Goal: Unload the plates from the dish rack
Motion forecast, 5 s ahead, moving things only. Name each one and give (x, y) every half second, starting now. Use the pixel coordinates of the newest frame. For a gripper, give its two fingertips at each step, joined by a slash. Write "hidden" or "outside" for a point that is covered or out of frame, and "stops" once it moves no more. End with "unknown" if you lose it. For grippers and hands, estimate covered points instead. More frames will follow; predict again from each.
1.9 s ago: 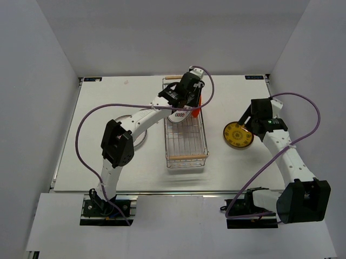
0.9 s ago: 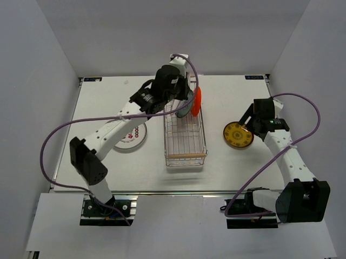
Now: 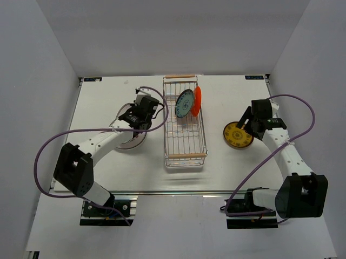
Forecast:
white plate with red pattern: (130, 120) (129, 126) (129, 130) stops
teal patterned plate: (184, 104) (184, 104) (184, 104) (184, 104) (184, 104) (184, 104) (182, 103) (182, 101) (191, 86) (223, 104) (244, 128)
robot's left gripper: (138, 115)/(139, 115) (137, 119)/(141, 119) (132, 119)/(148, 119) (127, 115)/(146, 112) (125, 131)/(143, 127) (124, 131)/(141, 126) (124, 132)/(141, 127) (123, 131)/(141, 126) (123, 131)/(140, 125) (124, 131)/(141, 126) (126, 132)/(143, 127)
robot's right gripper: (242, 127)/(258, 136) (241, 128)/(257, 136) (239, 128)/(255, 136) (222, 105)/(238, 110) (181, 93)/(198, 92) (179, 96)/(195, 96) (181, 99)/(192, 99) (188, 99)/(189, 99) (195, 83)/(196, 83) (250, 102)/(250, 102) (255, 134)/(256, 134)

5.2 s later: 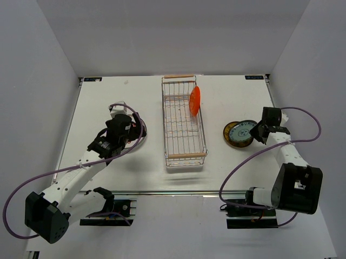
orange plate: (195, 101) (195, 101) (195, 101) (195, 101) (195, 101) (193, 101) (192, 100) (197, 92) (218, 94) (241, 128) (242, 131)
robot's right gripper: (253, 135)/(254, 135) (244, 137)/(252, 145) (244, 125)/(257, 135) (211, 95)/(225, 99) (193, 98)/(202, 100) (193, 96)/(195, 96) (192, 96)/(192, 96) (193, 85)/(193, 85) (225, 92)/(225, 92) (232, 120)/(232, 120) (226, 123)/(234, 124)

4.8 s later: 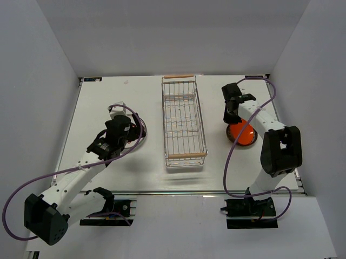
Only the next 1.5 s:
robot's left gripper: (125, 132)/(143, 127) (125, 133)/(142, 128) (114, 129)/(132, 122) (106, 136)/(121, 126)
robot's right gripper: (231, 123)/(232, 123) (222, 120)/(237, 123) (232, 119)/(249, 124) (239, 128)/(256, 135)

